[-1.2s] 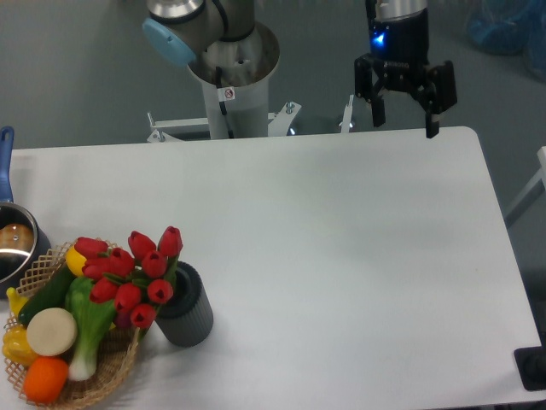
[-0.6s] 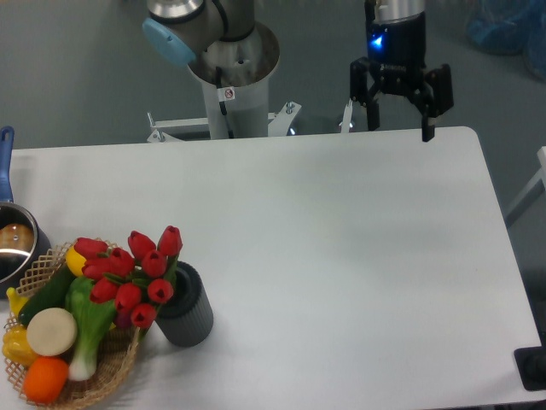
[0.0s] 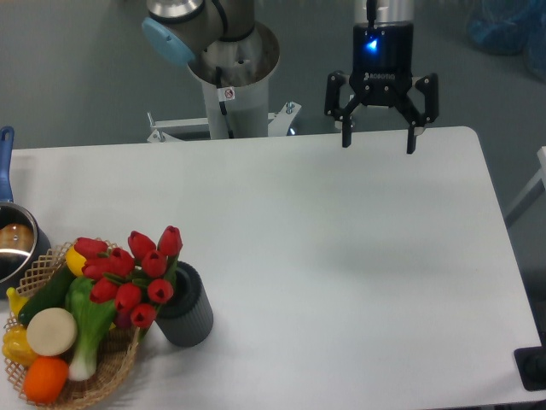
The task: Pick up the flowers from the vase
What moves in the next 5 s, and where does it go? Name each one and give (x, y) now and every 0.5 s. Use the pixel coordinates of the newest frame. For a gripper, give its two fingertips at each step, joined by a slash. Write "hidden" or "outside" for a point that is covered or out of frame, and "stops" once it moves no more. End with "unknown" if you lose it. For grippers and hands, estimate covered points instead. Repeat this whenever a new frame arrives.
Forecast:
gripper: (409, 150)/(349, 145) (361, 180)/(301, 164) (302, 218)/(249, 194) (267, 240)/(220, 210) (217, 256)/(179, 219) (198, 267)/(163, 225) (203, 279)/(168, 237) (197, 288)/(166, 246) (179, 293)/(151, 249) (177, 294)/(150, 250) (174, 301)/(144, 255)

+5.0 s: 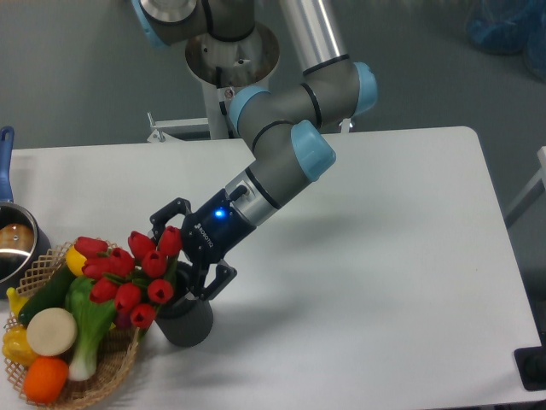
red tulip bouquet: (138, 280) (138, 280) (135, 278) (136, 277) (136, 266) (136, 255) (130, 236) (119, 214) (128, 192) (178, 182) (227, 186)
gripper: (174, 301)/(144, 255) (169, 301)/(140, 256) (156, 295)/(143, 274) (158, 293)/(148, 277) (158, 290)/(149, 276) (155, 274)/(146, 259) (148, 262)/(137, 246) (133, 237)/(121, 220) (148, 219)/(133, 202) (175, 203)/(159, 187) (296, 210)/(276, 199)

